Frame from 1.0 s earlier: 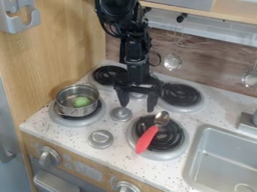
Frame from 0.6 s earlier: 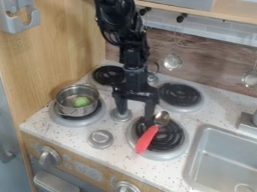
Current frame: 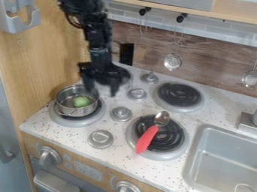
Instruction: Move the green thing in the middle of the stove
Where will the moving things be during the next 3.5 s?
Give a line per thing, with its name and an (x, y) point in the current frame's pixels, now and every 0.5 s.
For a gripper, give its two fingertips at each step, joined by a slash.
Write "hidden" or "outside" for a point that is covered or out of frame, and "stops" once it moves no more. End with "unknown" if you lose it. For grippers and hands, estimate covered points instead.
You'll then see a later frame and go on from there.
green toy vegetable: (82, 102) (82, 102) (80, 102) (78, 103) (77, 99) (85, 92) (123, 93) (141, 103)
black robot gripper: (89, 92)/(113, 97) (75, 95)/(98, 99) (69, 100)/(94, 104) (66, 106)/(90, 109) (68, 103)/(86, 106) (76, 97)/(93, 100) (115, 98)/(131, 103) (133, 106)/(148, 112)

